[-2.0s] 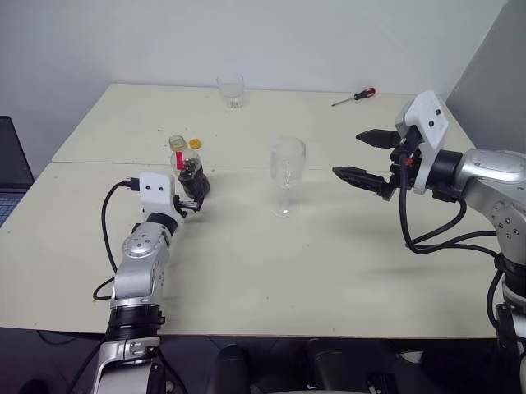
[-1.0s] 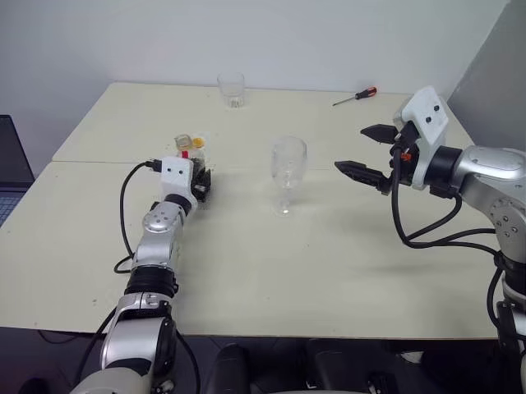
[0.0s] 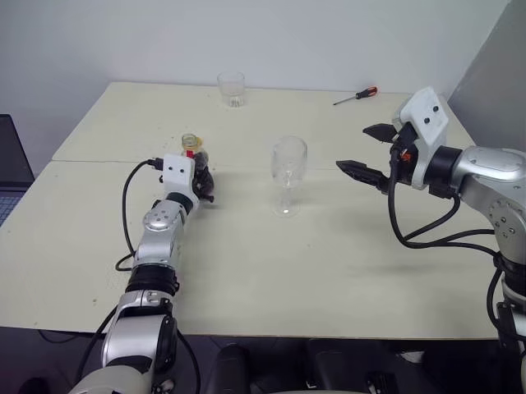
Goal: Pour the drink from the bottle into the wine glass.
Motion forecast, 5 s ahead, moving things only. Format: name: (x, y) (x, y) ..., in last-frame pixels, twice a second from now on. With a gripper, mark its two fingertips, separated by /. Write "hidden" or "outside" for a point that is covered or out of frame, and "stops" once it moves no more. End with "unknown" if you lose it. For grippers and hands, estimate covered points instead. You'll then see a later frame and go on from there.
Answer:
small plastic drink bottle with red label: (198, 166) (210, 136) (230, 118) (248, 113) (253, 113) (256, 115) (258, 116) stops
left gripper: (182, 163)/(208, 167) (195, 131)/(222, 138) (216, 110)/(240, 125) (236, 103)/(255, 124) (243, 102)/(257, 126) (247, 102)/(256, 129) (251, 102)/(256, 130) (251, 102)/(254, 130) (253, 101)/(253, 129) stops
right gripper: (362, 130)/(335, 163) (362, 130)/(335, 163) (366, 133)/(339, 166) (370, 135)/(341, 169) (369, 137)/(340, 170) stops

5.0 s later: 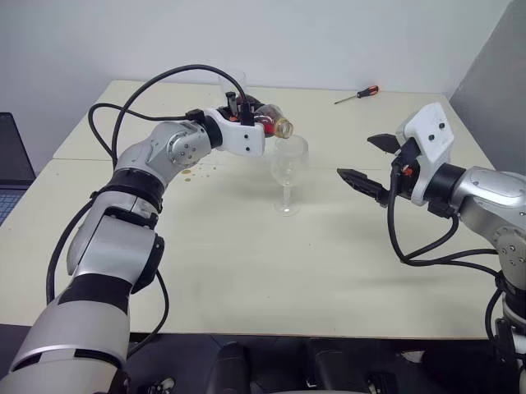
small plastic drink bottle with red label: (262, 117) (260, 115) (259, 112) (260, 109) (260, 106) (261, 105) (261, 104) (261, 103) (257, 98) (250, 86) (190, 146)
left gripper: (256, 99)/(254, 127) (255, 98)/(251, 126) (255, 96)/(249, 123) (257, 93)/(250, 120) (259, 91)/(249, 117) (260, 89)/(250, 116) (259, 88)/(249, 115) (259, 87)/(249, 114) (252, 85)/(251, 109) (234, 80)/(257, 99) (174, 143)/(202, 148)
right gripper: (367, 139)/(337, 170) (365, 139)/(336, 170) (364, 140)/(334, 170) (365, 139)/(334, 169) (366, 139)/(335, 169) (365, 140)/(335, 170) (362, 141)/(332, 172) (358, 143)/(329, 174) (356, 145)/(327, 176) (355, 148)/(327, 180) (345, 157)/(321, 190)

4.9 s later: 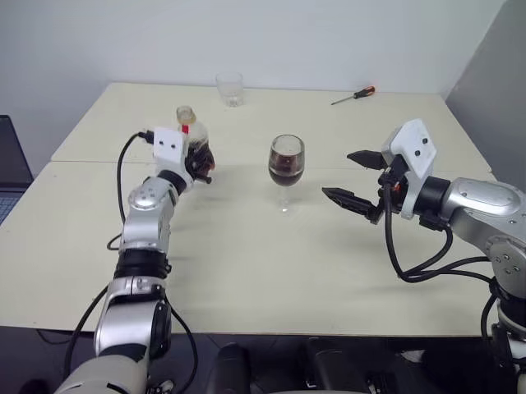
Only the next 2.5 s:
small plastic drink bottle with red label: (196, 141) (164, 164) (169, 171) stops
left gripper: (181, 140)/(208, 144) (147, 158)/(179, 160) (148, 158)/(185, 159) (131, 135)/(173, 137) (170, 139)/(197, 159) (188, 144)/(208, 170)
right gripper: (346, 156)/(321, 189) (339, 160)/(318, 193) (340, 158)/(318, 192) (344, 156)/(323, 188) (365, 161)/(346, 191) (376, 163)/(358, 191)

